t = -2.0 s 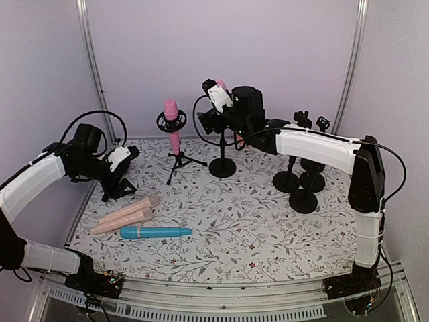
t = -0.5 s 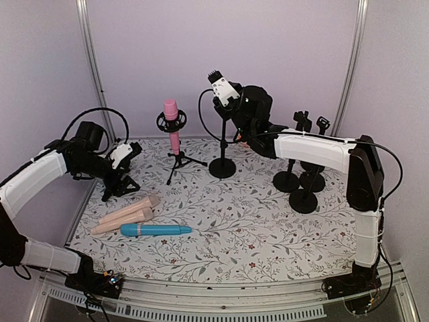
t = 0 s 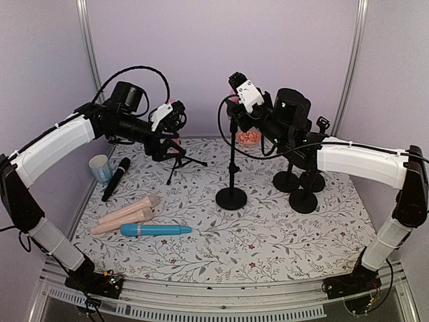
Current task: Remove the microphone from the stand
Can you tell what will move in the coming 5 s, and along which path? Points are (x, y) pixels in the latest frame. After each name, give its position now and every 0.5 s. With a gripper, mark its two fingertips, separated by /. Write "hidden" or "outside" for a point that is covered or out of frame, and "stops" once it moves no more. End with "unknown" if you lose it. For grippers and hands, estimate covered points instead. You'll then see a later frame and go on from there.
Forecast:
pink microphone: (235, 100) (233, 113) (229, 113) (227, 115) hidden (252, 119) (258, 117) (288, 83) (277, 88) (250, 89) (216, 107)
black round-base microphone stand: (232, 168) (231, 182) (228, 181) (223, 184) (234, 183) (241, 178) (242, 176) (239, 174) (238, 178) stops
robot's left gripper: (177, 137)/(184, 154) (213, 135)/(223, 146) (225, 140)/(230, 146) (230, 146)/(232, 148) (239, 141)/(240, 142) (252, 136)/(252, 139) (250, 138)/(252, 141) (242, 134)/(244, 138) (230, 124)/(235, 141) (210, 109)/(212, 135) (203, 124)/(203, 136)
robot's right gripper: (224, 100)/(237, 90) (221, 114)/(235, 103) (219, 112)/(233, 102) (215, 114)/(230, 103) (224, 115)/(238, 104) (237, 118)/(252, 105) (238, 118)/(256, 103) (273, 76)/(297, 65) (262, 87)/(283, 76) (237, 82)/(254, 74) (197, 109)/(211, 100)

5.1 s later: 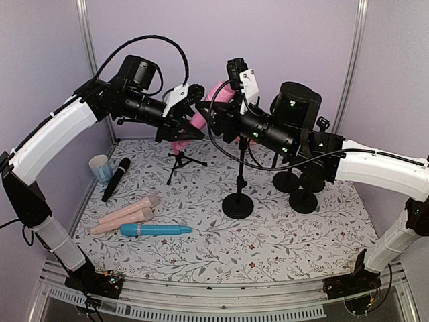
pink microphone: (206, 113) (172, 146) (131, 179) (128, 184) (131, 187) stops
robot's left gripper: (202, 126)/(202, 135) (165, 153)/(166, 162) (120, 187)/(123, 193) (119, 188)/(123, 194) (123, 190)/(128, 197) (124, 188)/(130, 197) (119, 144)/(134, 162) (102, 126)/(121, 143) (115, 142)/(132, 159) (121, 149)/(137, 167) (123, 153)/(138, 171)
robot's right gripper: (197, 105)/(210, 97) (219, 100)/(243, 89) (251, 108)/(272, 103) (259, 160)/(273, 159) (252, 177)/(264, 179) (243, 189)/(254, 191) (234, 186)/(244, 188) (237, 186)/(242, 187) stops

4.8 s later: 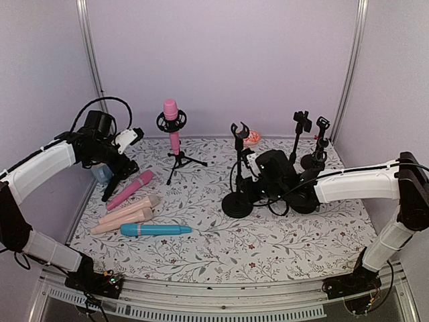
robot's left gripper: (122, 151)/(138, 170) (124, 155)/(138, 173) (124, 157)/(139, 175) (125, 163)/(140, 180) stops
robot's right gripper: (241, 186)/(244, 185) (247, 184)/(249, 182) (246, 183)/(249, 180) (244, 193)/(254, 177) (254, 158)/(274, 153) (244, 177)/(255, 184) (242, 178)/(248, 187) (242, 182)/(245, 188) (245, 184)/(246, 187) (243, 177)/(246, 185) (243, 179)/(244, 182)

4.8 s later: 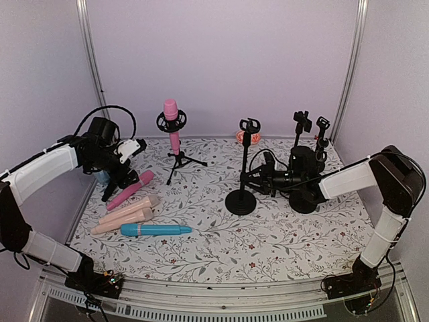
black round-base microphone stand: (243, 176) (243, 175) (244, 178) (245, 180) (245, 183) (245, 187) (245, 188) (245, 188) (256, 182) (265, 176) (265, 176)
robot's right gripper: (242, 177)/(244, 182) (244, 179)/(245, 181) (245, 183)/(247, 183) (249, 188)/(258, 186) (252, 193)/(269, 187) (265, 166)/(277, 168) (244, 153)/(264, 151) (239, 162)/(252, 157) (254, 151)/(263, 147) (257, 152)/(279, 143) (217, 100)/(241, 95)

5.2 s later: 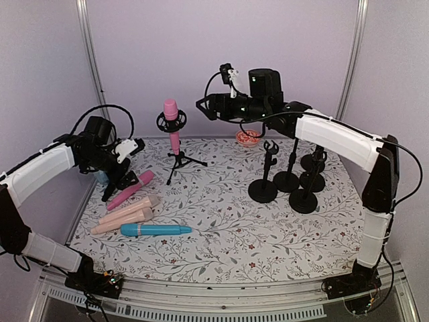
pink microphone: (172, 125) (172, 125) (172, 124) (173, 126) (188, 136) (203, 145) (207, 153) (206, 154) (210, 158) (221, 155) (225, 159)
black tripod stand with shock mount: (178, 143) (178, 143) (178, 142) (180, 141) (193, 152) (206, 163) (209, 170) (209, 171) (211, 173) (215, 172) (216, 175)
robot's left gripper: (123, 163)/(137, 182) (122, 160)/(135, 179) (121, 158)/(134, 177) (120, 159)/(134, 178) (121, 159)/(135, 178) (133, 156)/(146, 176) (148, 149)/(159, 170) (173, 141)/(180, 158) (189, 141)/(194, 157) (196, 141)/(200, 159) (202, 149)/(205, 163)
robot's right gripper: (199, 104)/(217, 102) (180, 125)/(191, 129) (178, 124)/(181, 127) (178, 126)/(179, 128) (192, 135)/(193, 137) (213, 147)/(213, 150) (218, 151)/(224, 164) (210, 137)/(228, 137) (197, 147)/(215, 138) (222, 136)/(236, 127) (225, 145)/(235, 135)

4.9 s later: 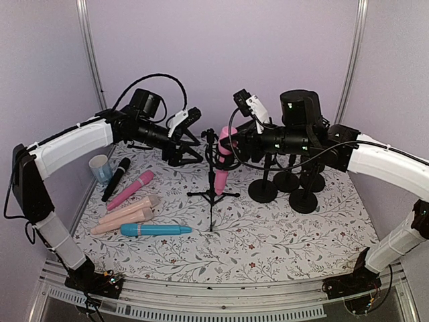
pink microphone: (224, 158) (230, 164) (235, 166) (242, 151) (249, 126) (258, 100) (225, 96) (186, 110) (171, 121) (147, 158) (140, 180)
robot's left gripper: (199, 145)/(202, 160) (215, 157)/(215, 165) (217, 159)/(217, 160) (217, 160)/(217, 162) (216, 159)/(216, 161) (213, 155)/(213, 172) (176, 119)/(179, 142) (175, 125)/(174, 141) (171, 135)/(171, 142) (137, 167)/(140, 173) (130, 189)/(133, 195)
robot's right gripper: (222, 142)/(233, 132) (224, 149)/(238, 135) (224, 161)/(238, 147) (227, 156)/(236, 147) (232, 119)/(241, 109) (262, 75)/(271, 68) (227, 71)/(238, 65) (177, 97)/(186, 92) (173, 93)/(188, 88) (225, 78)/(241, 76) (264, 151)/(275, 152)

